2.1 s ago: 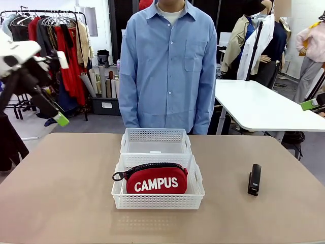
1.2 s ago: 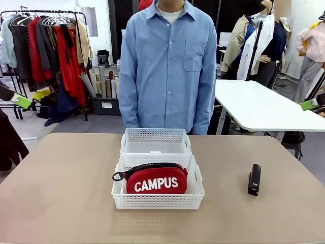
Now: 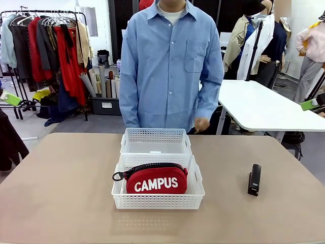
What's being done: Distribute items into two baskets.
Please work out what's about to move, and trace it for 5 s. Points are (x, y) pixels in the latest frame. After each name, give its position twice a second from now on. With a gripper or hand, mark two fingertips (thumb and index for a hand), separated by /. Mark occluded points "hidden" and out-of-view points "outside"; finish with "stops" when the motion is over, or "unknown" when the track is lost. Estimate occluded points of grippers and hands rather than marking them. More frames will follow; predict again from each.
hand on the right: (196, 130)/(196, 133) (220, 134)/(236, 142) (223, 135)/(243, 143) (220, 135)/(241, 143) (219, 135)/(240, 144) (219, 135)/(241, 144) (222, 137)/(243, 146) (224, 138)/(245, 148) (224, 138)/(245, 148) stops
robot's right gripper: (313, 112)/(303, 110) (313, 112)/(303, 110) (313, 112)/(303, 110) (313, 112)/(303, 111) (301, 124)/(286, 119) (294, 132)/(273, 120) (288, 145)/(265, 134) (288, 154)/(263, 142) (282, 158)/(257, 147) (280, 167)/(254, 158) (279, 174)/(252, 166)

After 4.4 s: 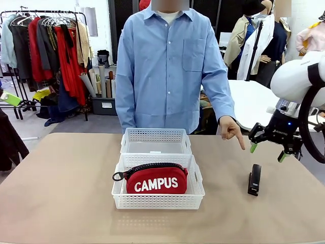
hand on the right: (224, 139)/(244, 149) (223, 139)/(242, 149) (222, 139)/(241, 149) (221, 139)/(241, 149) (221, 138)/(241, 149) (221, 139)/(242, 149) (222, 139)/(242, 149) (222, 139)/(242, 149) (222, 140)/(242, 150) (222, 139)/(242, 149) (205, 129)/(210, 137)
robot's right gripper: (281, 165)/(255, 156) (279, 172)/(252, 164) (277, 178)/(251, 171) (275, 180)/(249, 172) (274, 184)/(248, 176) (272, 187)/(248, 180) (273, 188)/(248, 181) (273, 189)/(248, 181) (272, 189)/(248, 182) (266, 190)/(253, 186) (264, 189)/(256, 186)

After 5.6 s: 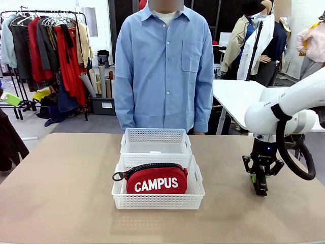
black stapler: (259, 179) (263, 170) (274, 149) (277, 138) (279, 131) (279, 131) (279, 131) (279, 131) (279, 131) (271, 130) (258, 130)
hand on the left: outside outside outside outside outside (148, 126)/(146, 130) (159, 111)/(158, 117) (159, 110)/(153, 122) stops
hand on the right: (196, 136)/(200, 142) (190, 136)/(194, 142) (189, 136)/(193, 142) (190, 137)/(193, 143) outside outside outside outside outside outside outside
robot's right gripper: (266, 187)/(258, 186) (269, 173)/(262, 174) (278, 153)/(272, 154) (280, 134)/(273, 136) (279, 134)/(273, 135) (279, 134)/(273, 136) (279, 134)/(273, 136) (279, 134)/(273, 136) (279, 134)/(273, 136) (279, 134)/(273, 136) (260, 133)/(255, 135)

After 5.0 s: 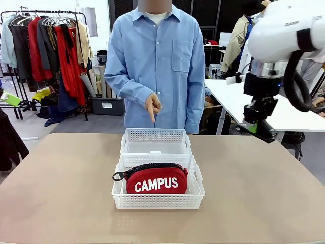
black stapler: (258, 130) (235, 122) (211, 118) (191, 121) (177, 123) (171, 126) (166, 130) (166, 135) (165, 139) (165, 142) (164, 143)
hand on the left: (159, 110)/(154, 122) (162, 111)/(156, 123) (162, 112)/(156, 124) (162, 112)/(155, 124) (161, 112)/(154, 124) (160, 113)/(153, 124) (159, 113)/(153, 124) (157, 114)/(151, 125) (153, 113)/(152, 121) outside outside
robot's right gripper: (260, 133)/(255, 135) (237, 127)/(233, 129) (214, 125)/(211, 128) (194, 128)/(192, 131) (180, 129)/(179, 132) (173, 132)/(172, 135) (170, 136)/(169, 140) (169, 142)/(168, 145) (168, 146)/(168, 150) stops

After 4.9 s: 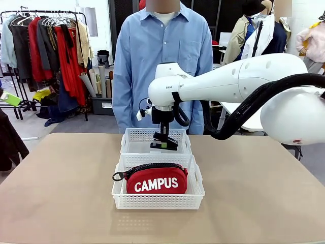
black stapler: (165, 142) (164, 144) (163, 146) (163, 149) stops
robot's right gripper: (168, 149)/(167, 152) (167, 151)/(167, 154) (166, 153)/(166, 156) (166, 148)/(166, 154) (167, 135)/(166, 144) (170, 134)/(170, 143) (170, 135)/(169, 144) (170, 135)/(169, 144) (174, 129)/(173, 139) (197, 117)/(194, 127) (235, 114)/(232, 119)

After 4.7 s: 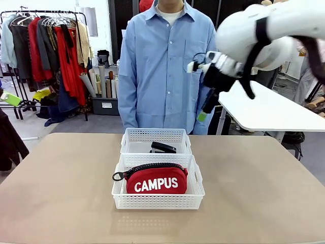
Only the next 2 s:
robot's right gripper: (209, 114)/(205, 122) (251, 118)/(248, 121) (278, 114)/(279, 116) (292, 120)/(294, 123) (292, 119)/(294, 122)

